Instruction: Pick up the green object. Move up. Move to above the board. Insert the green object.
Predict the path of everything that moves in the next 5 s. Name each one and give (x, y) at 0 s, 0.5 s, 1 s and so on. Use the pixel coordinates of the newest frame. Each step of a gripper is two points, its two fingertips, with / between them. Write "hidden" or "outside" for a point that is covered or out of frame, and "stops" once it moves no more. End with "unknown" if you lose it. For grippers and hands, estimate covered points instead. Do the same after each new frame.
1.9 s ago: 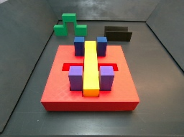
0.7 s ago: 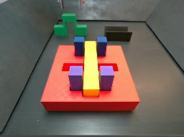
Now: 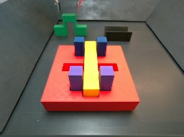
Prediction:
green arch-shaped block: (70, 25) (70, 25) (70, 25) (70, 25) (69, 25) (68, 24) (67, 24) (67, 25) (66, 19) hidden hidden
gripper: (78, 12)/(60, 11) (77, 14)/(60, 14) (77, 17)/(59, 16) (76, 19)/(59, 18) (76, 21)/(59, 20) (72, 20)/(64, 19) (70, 20)/(63, 19) (71, 20)/(63, 20) (71, 16)/(63, 15) outside outside

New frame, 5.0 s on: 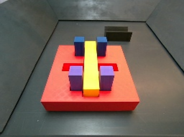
green arch-shaped block: hidden hidden hidden (90, 1) (94, 14) (94, 25) (93, 36) (91, 41) (89, 45) (90, 45) (91, 47)
gripper: outside outside outside outside (104, 1)/(86, 1) (102, 16)/(85, 17) (100, 28)/(84, 28) (98, 36)/(83, 35) (97, 38)/(82, 37) (98, 38)/(83, 38) (98, 41)/(84, 40)

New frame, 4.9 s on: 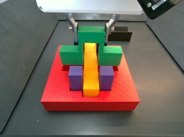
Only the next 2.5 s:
green arch-shaped block: (91, 47) (91, 48) (91, 51) (91, 55) (92, 59) (91, 64)
gripper: (98, 40)/(84, 40) (98, 41)/(84, 41) (97, 45)/(83, 44) (99, 48)/(85, 48) (99, 54)/(85, 53) (98, 60)/(85, 59)

